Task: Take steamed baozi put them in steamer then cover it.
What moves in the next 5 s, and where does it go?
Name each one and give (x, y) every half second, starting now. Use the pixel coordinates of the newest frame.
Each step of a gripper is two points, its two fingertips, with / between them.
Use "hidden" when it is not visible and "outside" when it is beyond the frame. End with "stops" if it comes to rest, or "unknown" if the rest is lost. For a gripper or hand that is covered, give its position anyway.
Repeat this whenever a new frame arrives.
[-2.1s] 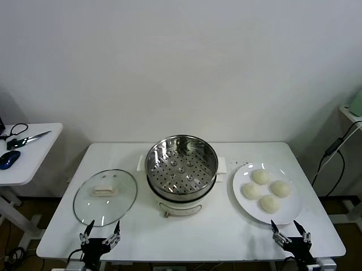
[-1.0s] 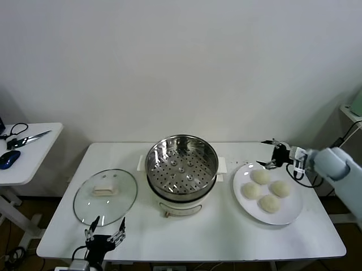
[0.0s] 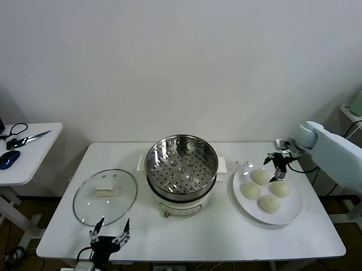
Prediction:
white baozi: (261, 177) (261, 177) (259, 175) (254, 163) (227, 130) (191, 138) (183, 151) (183, 154) stops
robot's right gripper: (265, 168)/(270, 185) (260, 168)/(265, 185) (261, 170)/(265, 183) (248, 141)/(254, 153) (199, 124)/(215, 131) (179, 145)/(194, 147) (177, 153)/(192, 154) (175, 153)/(193, 156) (182, 140)/(203, 146) (244, 135)/(260, 151) (258, 165)/(267, 184)

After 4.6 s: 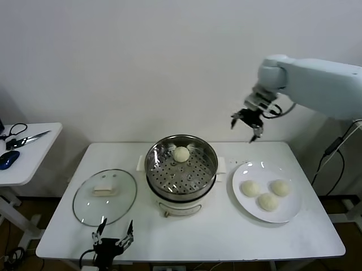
white baozi: (250, 188) (250, 188) (250, 188) (250, 187) (245, 174) (221, 138) (178, 148) (168, 155) (165, 161) (162, 166) (162, 166)
robot's right gripper: (251, 141)/(266, 159) (258, 169)/(266, 188) (252, 179)/(257, 198) (250, 182)/(253, 196) (246, 157)/(250, 171) (202, 130)/(205, 145) (169, 148)/(172, 163) (161, 157)/(164, 172) (162, 155)/(166, 174) (202, 142)/(208, 161) (254, 166)/(261, 186)

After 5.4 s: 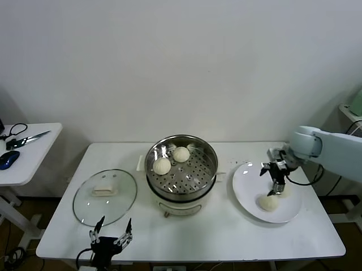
white baozi: (268, 202) (268, 202) (259, 181) (250, 161) (229, 160) (201, 172) (178, 182) stops
robot's right gripper: (266, 182)/(272, 202) (268, 193)/(274, 213) (266, 194)/(271, 210) (249, 157)/(259, 172) (197, 141)/(213, 150) (175, 172)/(193, 175) (169, 185)/(187, 187) (170, 187)/(191, 189) (181, 159)/(203, 166) (249, 146)/(266, 163) (280, 168)/(291, 186)

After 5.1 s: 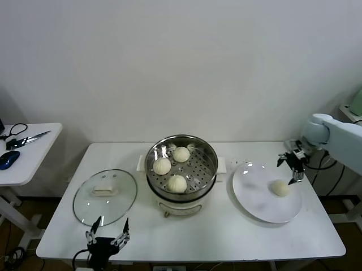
white baozi: (280, 187) (280, 187) (279, 185) (268, 166) (235, 146) (199, 154) (197, 164) (197, 167) stops
robot's left gripper: (101, 216)/(128, 218) (101, 218)/(128, 220) (102, 218)/(128, 219) (102, 217)/(129, 218) (101, 215)/(128, 216) (99, 213)/(126, 215) (99, 213)/(126, 215) (99, 213)/(126, 214) (98, 210)/(125, 211) (97, 202)/(123, 204) (92, 194)/(118, 197)
robot's right gripper: (282, 171)/(292, 189) (282, 179)/(288, 197) (281, 181)/(286, 195) (270, 155)/(274, 169) (223, 134)/(228, 149) (200, 150)/(205, 165) (199, 159)/(204, 174) (196, 155)/(203, 173) (189, 115)/(185, 136) (248, 96)/(232, 110) (288, 131)/(267, 138)

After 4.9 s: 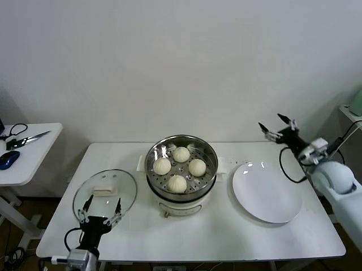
glass lid with white handle: (105, 197) (105, 197) (105, 197) (105, 197) (105, 197) (105, 197) (105, 197) (102, 189) (89, 164) (124, 155) (154, 156)
robot's left gripper: (93, 195)/(120, 198) (76, 183)/(104, 189) (85, 184)/(99, 195) (88, 187)/(96, 199) (91, 181)/(98, 193) (93, 177)/(99, 186) (98, 181)/(99, 184) (95, 175)/(96, 176) (79, 148)/(80, 149) (111, 134)/(112, 135) (155, 134)/(156, 136)
robot's right gripper: (282, 121)/(262, 129) (299, 178)/(277, 180) (295, 202)/(273, 201) (296, 213)/(273, 210) (299, 218)/(275, 215) (298, 220)/(274, 217) (298, 219)/(274, 216) (299, 219)/(275, 215) (300, 218)/(276, 214) (295, 214)/(271, 211) (292, 211)/(268, 209)

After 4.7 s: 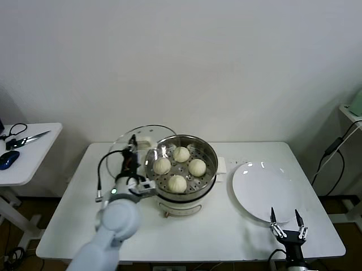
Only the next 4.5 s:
glass lid with white handle: (141, 154) (162, 157) (179, 161) (180, 163) stops
robot's left gripper: (131, 134)/(131, 136) (165, 134)/(166, 135) (173, 141)/(173, 143) (174, 144)/(175, 146) (176, 146)/(176, 147) (177, 147)/(178, 150) (183, 145)/(185, 158) (173, 140)/(186, 156) (108, 156)/(134, 164) (90, 187)/(115, 189)

